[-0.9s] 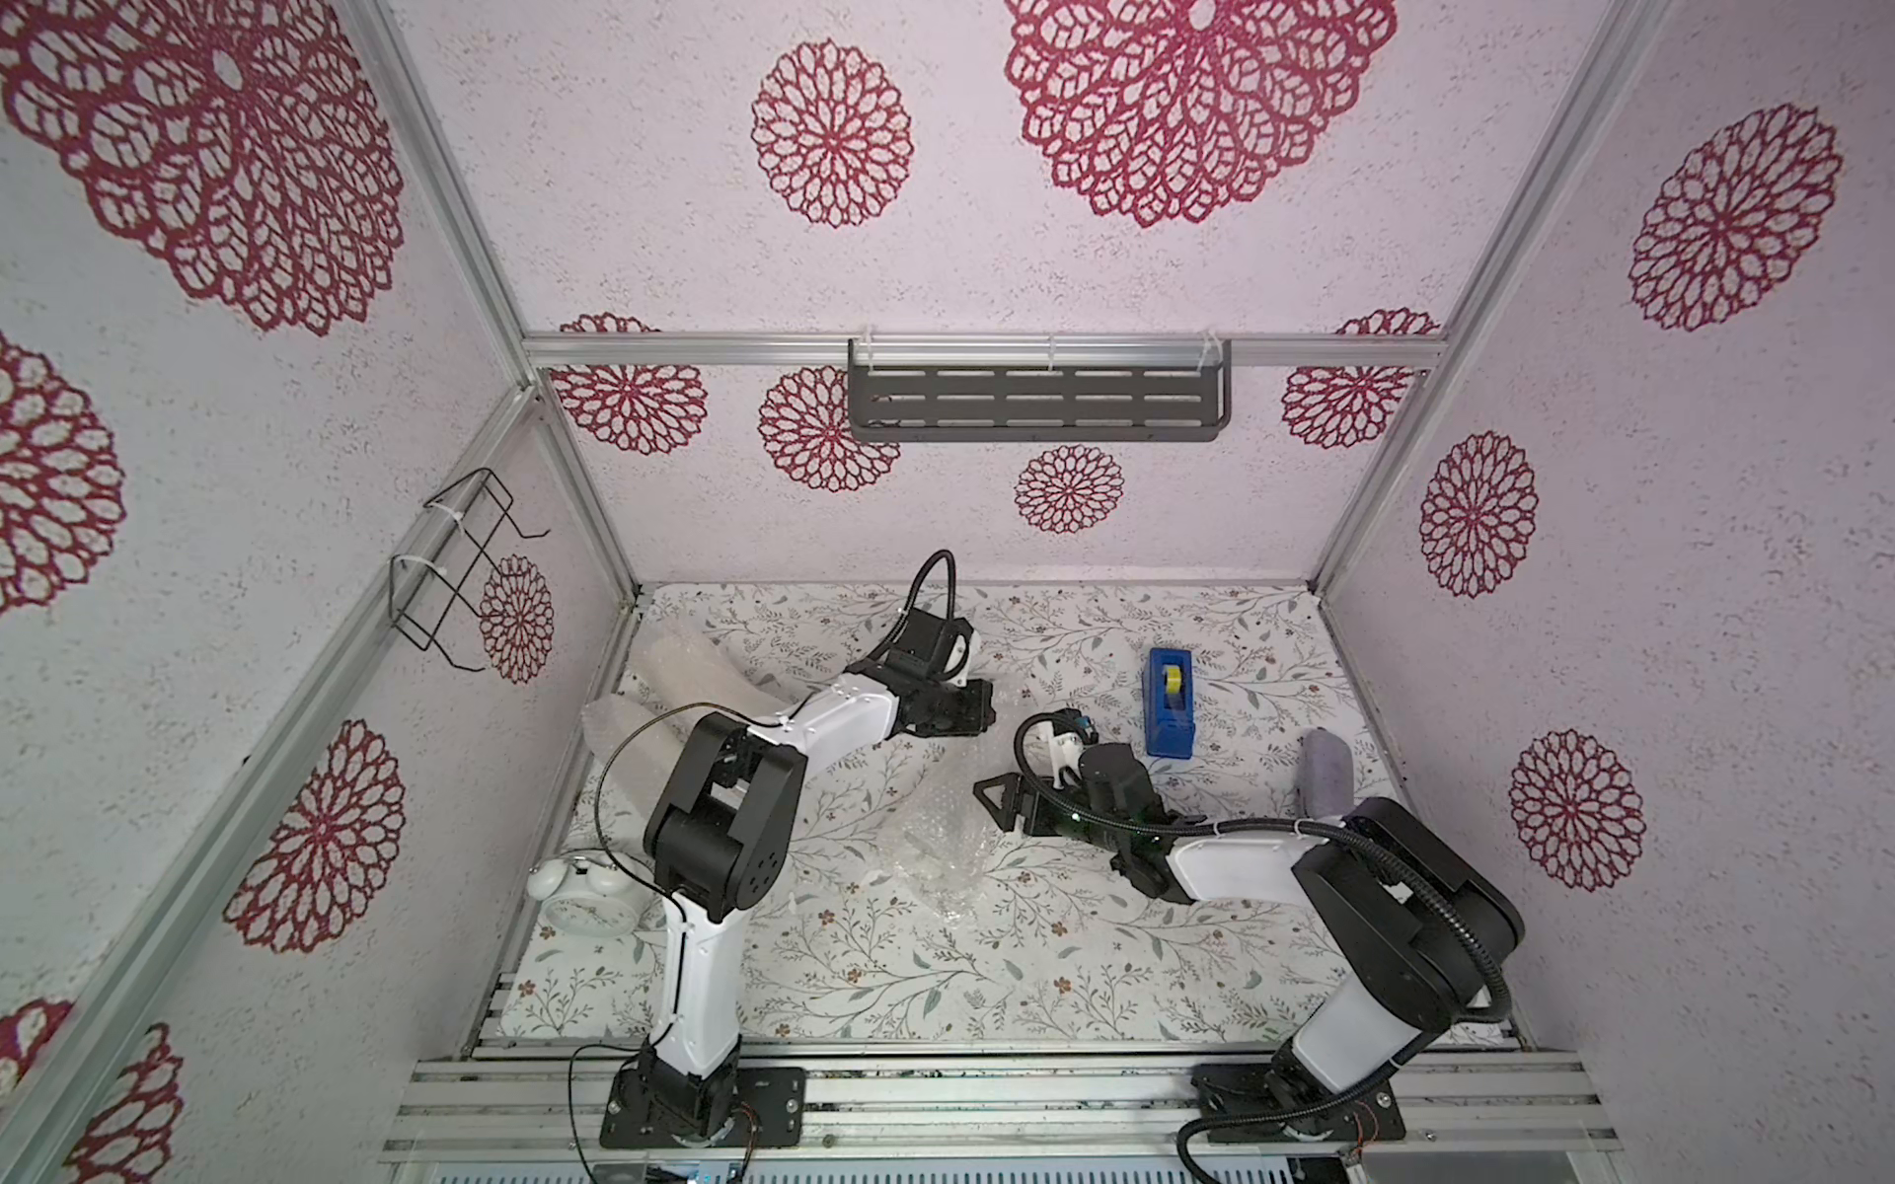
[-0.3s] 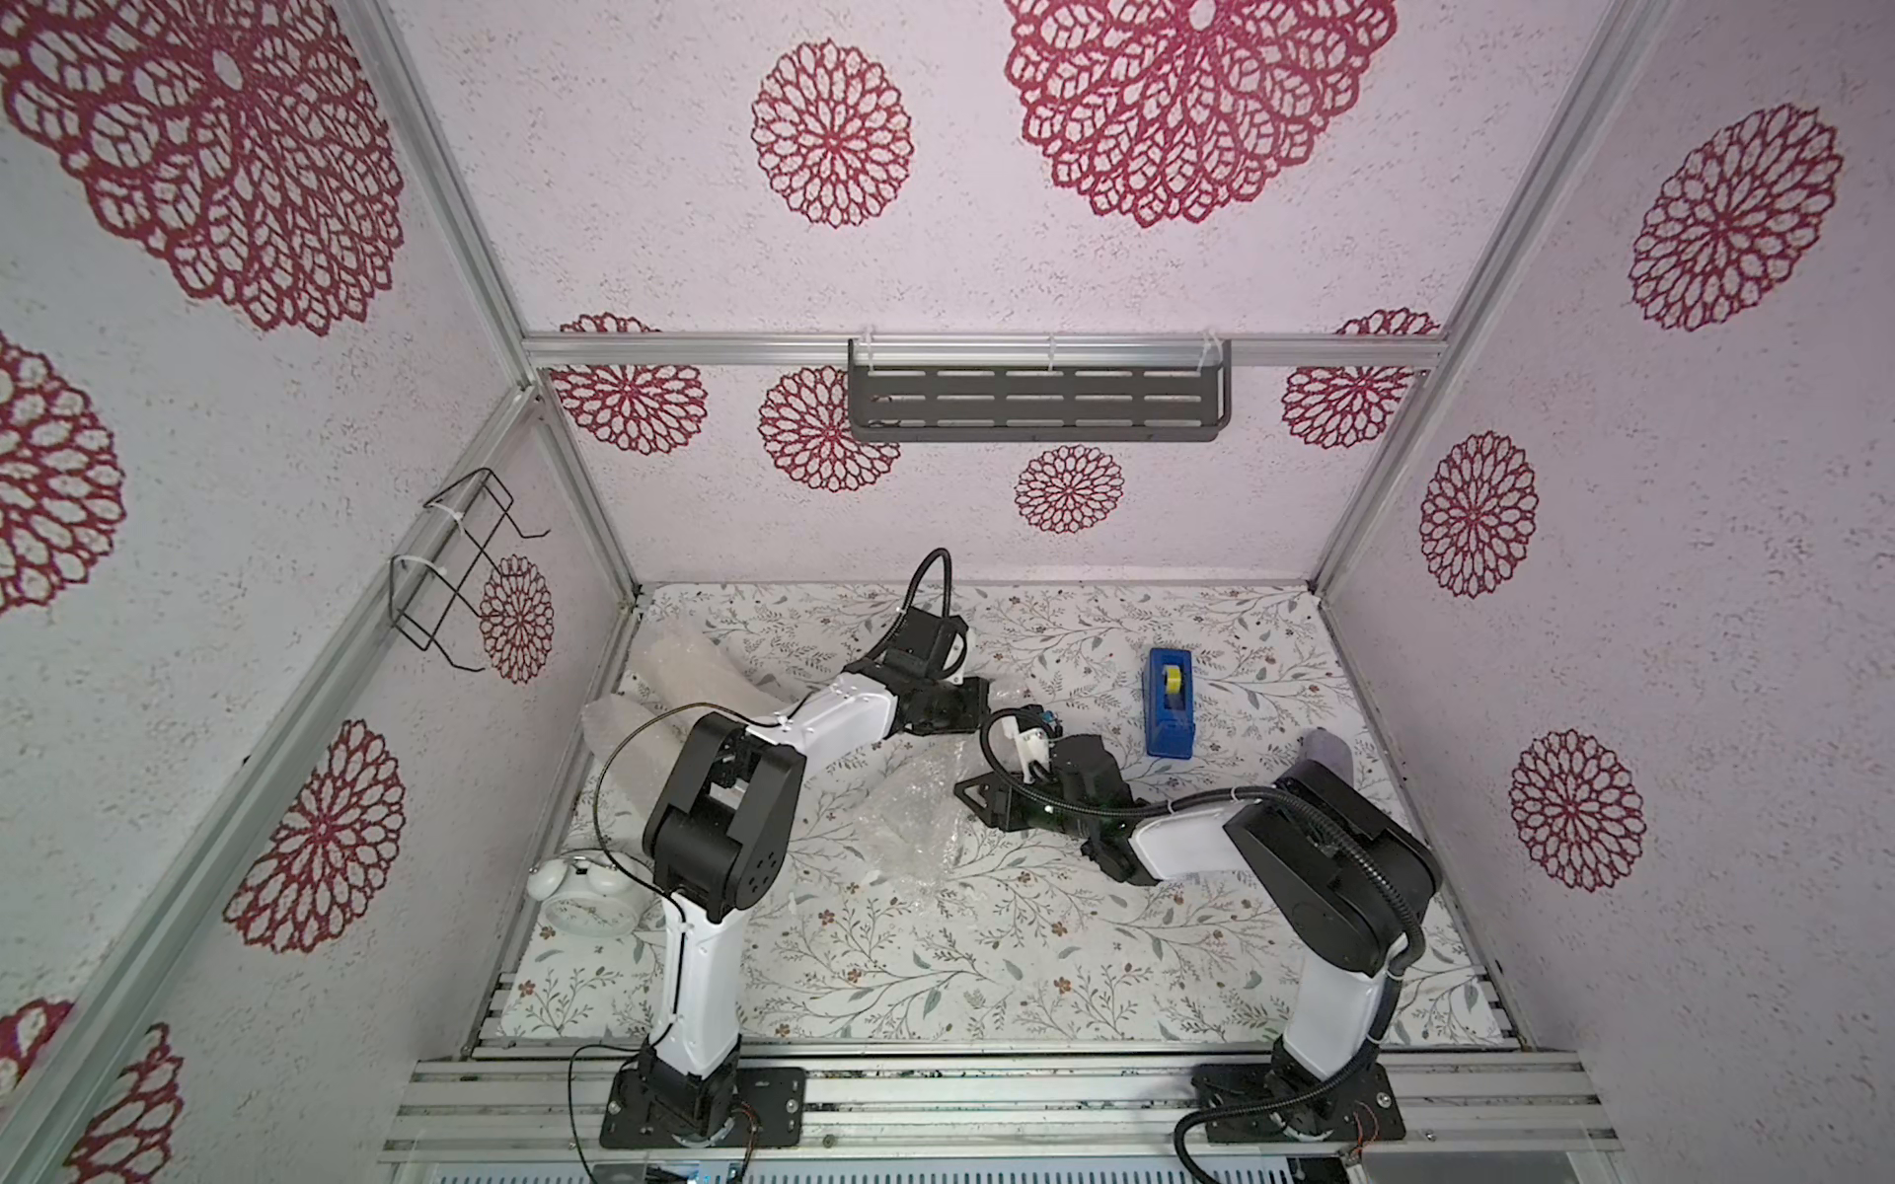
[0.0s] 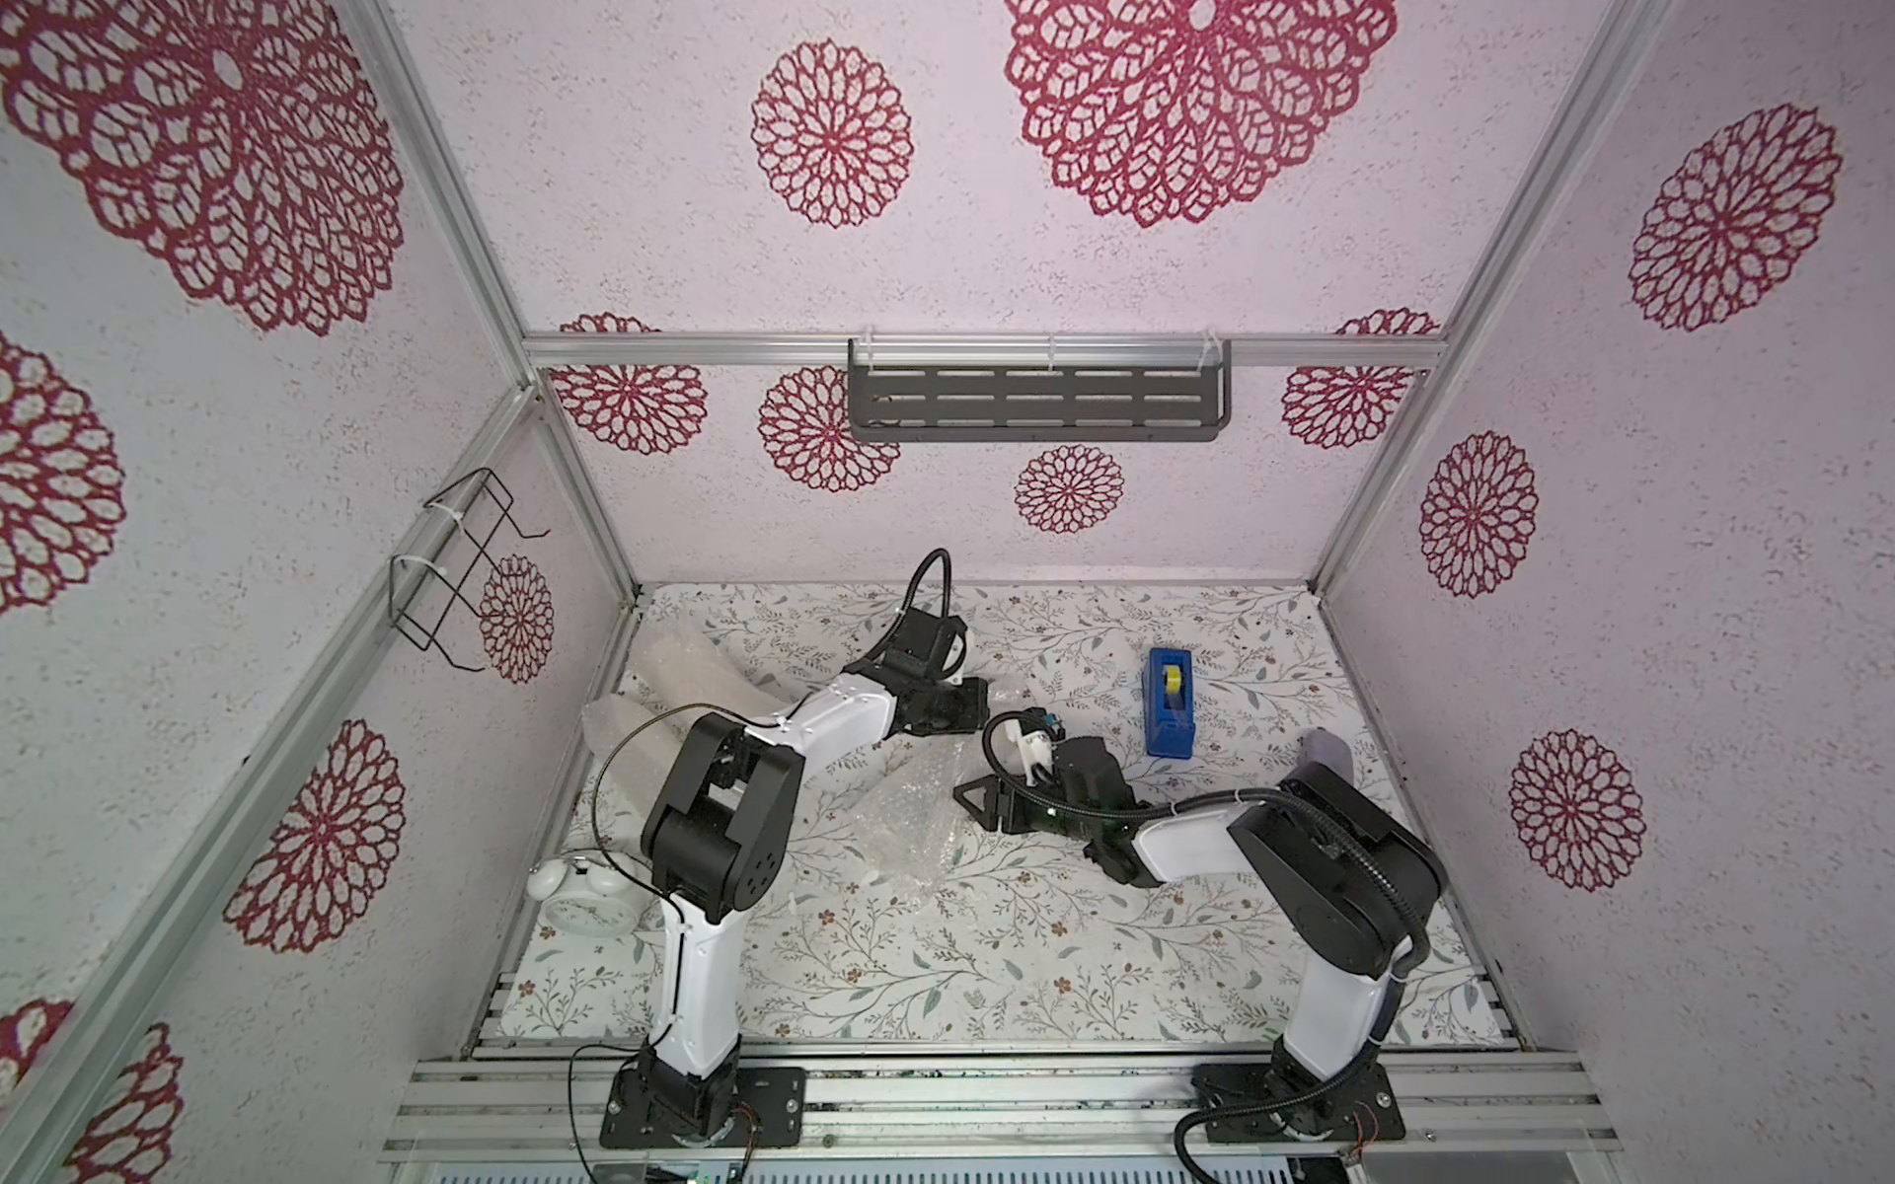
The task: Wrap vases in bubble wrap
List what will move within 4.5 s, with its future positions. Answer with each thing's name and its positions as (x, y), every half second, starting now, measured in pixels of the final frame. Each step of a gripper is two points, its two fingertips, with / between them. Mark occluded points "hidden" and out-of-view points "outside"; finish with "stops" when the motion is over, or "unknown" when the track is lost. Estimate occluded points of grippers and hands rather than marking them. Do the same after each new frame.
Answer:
bubble-wrapped vase: (924, 799) (939, 784) (933, 781) (913, 776) (864, 745) (837, 700) (835, 684) stops
robot's left gripper: (985, 717)/(989, 717) (929, 726)/(993, 729) (908, 757)/(971, 781) (900, 764)/(953, 784) (839, 722)/(894, 716) (797, 694)/(855, 669) (724, 665)/(796, 635) (658, 752)/(734, 732) (668, 742)/(744, 731) (652, 736)/(726, 720)
robot's right gripper: (957, 791)/(987, 789) (1040, 779)/(1094, 774) (1074, 780)/(1135, 778) (1077, 782)/(1137, 779) (1128, 774)/(1196, 782) (1174, 776)/(1248, 794) (1234, 772)/(1317, 792) (1225, 756)/(1306, 766) (1215, 750)/(1292, 755) (1219, 743)/(1296, 751)

